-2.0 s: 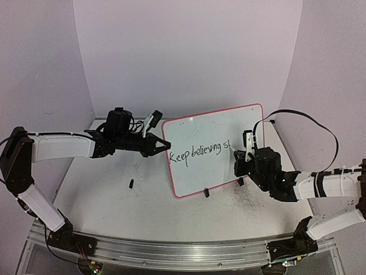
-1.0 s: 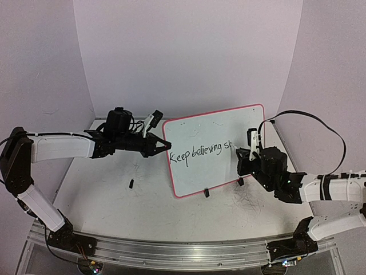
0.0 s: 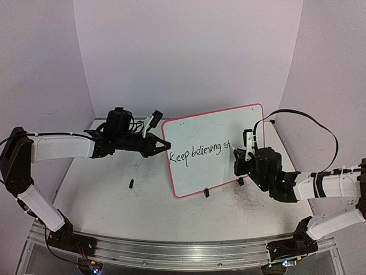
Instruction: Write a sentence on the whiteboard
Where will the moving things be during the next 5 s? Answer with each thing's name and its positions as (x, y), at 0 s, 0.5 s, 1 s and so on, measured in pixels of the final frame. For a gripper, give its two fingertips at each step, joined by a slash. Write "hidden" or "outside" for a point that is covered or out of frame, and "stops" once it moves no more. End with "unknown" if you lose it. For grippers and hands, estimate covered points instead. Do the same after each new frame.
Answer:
white marker pen: (236, 152) (245, 146) (238, 151) (237, 152) (238, 151) (239, 151) (240, 152) (239, 153) (239, 152) (239, 149) (239, 148)
right gripper: (233, 151)/(237, 149) (243, 146)/(246, 143) (236, 151)/(239, 148) (235, 152)/(238, 149) (236, 151)/(240, 148) (237, 151)/(240, 148) (237, 151)/(241, 149) (237, 153)/(240, 150) (237, 152)/(240, 150) (236, 149)/(240, 147) (237, 148)/(240, 146)

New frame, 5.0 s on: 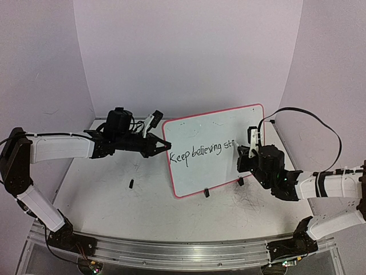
white marker pen: (239, 148) (240, 149) (242, 148) (245, 149) (245, 149) (244, 150) (243, 152) (245, 151) (244, 149) (243, 149) (248, 149)
right gripper: (237, 148)/(240, 146) (238, 148)/(241, 146) (240, 147)/(244, 145) (243, 149)/(246, 147) (242, 149)/(246, 146) (241, 150)/(245, 147) (241, 151)/(245, 149) (242, 151)/(246, 148) (242, 148)/(245, 146) (240, 149)/(244, 147) (245, 148)/(248, 146)

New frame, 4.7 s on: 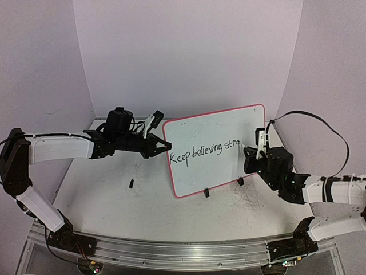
white marker pen: (246, 150) (249, 148) (249, 149) (248, 150) (248, 151) (248, 151) (247, 145) (249, 146) (249, 149) (256, 144) (254, 145)
right gripper: (243, 150)/(246, 147) (246, 148)/(250, 145) (247, 148)/(250, 146) (246, 149)/(249, 147) (245, 150)/(248, 148) (245, 151)/(248, 148) (245, 145)/(248, 143) (246, 146)/(250, 144) (247, 149)/(250, 146) (253, 144)/(257, 142) (252, 145)/(255, 142)

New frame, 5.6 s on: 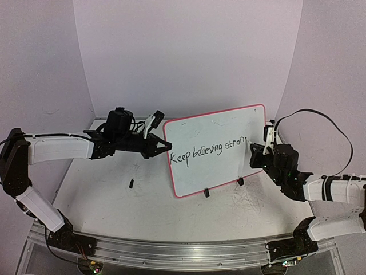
white marker pen: (252, 146) (252, 146) (252, 146) (252, 146) (252, 148) (252, 151) (251, 153) (251, 153) (253, 152) (254, 150) (258, 147)
right gripper: (250, 146)/(253, 143) (250, 146)/(253, 143) (250, 146)/(253, 143) (250, 146)/(253, 143) (250, 148)/(253, 146) (249, 151)/(253, 148) (248, 153)/(252, 150) (249, 153)/(252, 151) (250, 152)/(253, 149) (252, 150)/(255, 148) (256, 147)/(259, 145)

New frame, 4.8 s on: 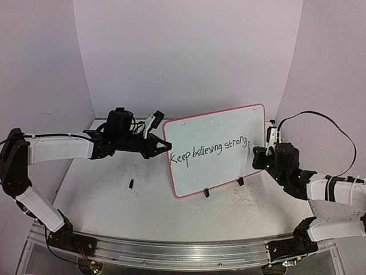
white marker pen: (255, 149) (265, 144) (274, 138) (281, 135) (275, 138) (257, 145) (249, 150) (241, 155) (233, 158) (220, 163) (192, 173)
black marker cap: (132, 184) (132, 184) (132, 184) (132, 184) (132, 184) (132, 184) (131, 184) (131, 185) (130, 185) hidden (149, 177)
left gripper: (171, 144)/(171, 148) (170, 144)/(170, 148) (168, 144)/(168, 148) (167, 144)/(167, 147) (157, 143)/(157, 147) (135, 156)/(135, 159) (134, 172)/(132, 174) (132, 185)/(128, 186) (134, 179)/(131, 181) (144, 159)/(142, 163) (151, 176)/(150, 180)
right gripper: (253, 149)/(256, 147) (262, 144)/(265, 141) (272, 138)/(275, 135) (279, 135)/(282, 131) (272, 138)/(275, 134) (254, 145)/(255, 142) (245, 151)/(247, 147) (237, 156)/(239, 152) (229, 159)/(230, 155) (217, 164)/(218, 161) (189, 175)/(189, 172)

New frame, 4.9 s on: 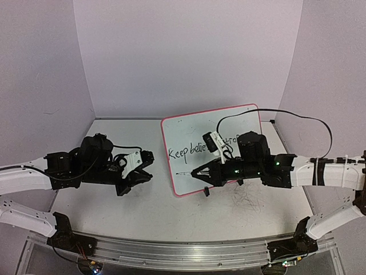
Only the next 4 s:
white marker pen: (194, 174) (177, 172) (171, 175) (168, 177) (165, 183) (160, 191) (164, 201) (174, 209) (175, 210)
black marker cap: (149, 176) (149, 181) (149, 180) (148, 181) hidden hidden hidden (159, 211) (160, 208)
left gripper: (152, 175)/(150, 179) (151, 180)/(149, 184) (152, 180)/(150, 183) (151, 180)/(149, 183) (152, 185)/(151, 188) (151, 193)/(149, 197) (145, 186)/(148, 195) (135, 160)/(148, 175) (123, 136)/(141, 149)
right gripper: (192, 175)/(192, 172) (173, 174)/(174, 170) (167, 177)/(168, 174) (164, 180)/(165, 176) (161, 186)/(161, 182) (157, 195)/(156, 191) (160, 204)/(159, 200) (174, 198)/(178, 192) (185, 171)/(199, 160)

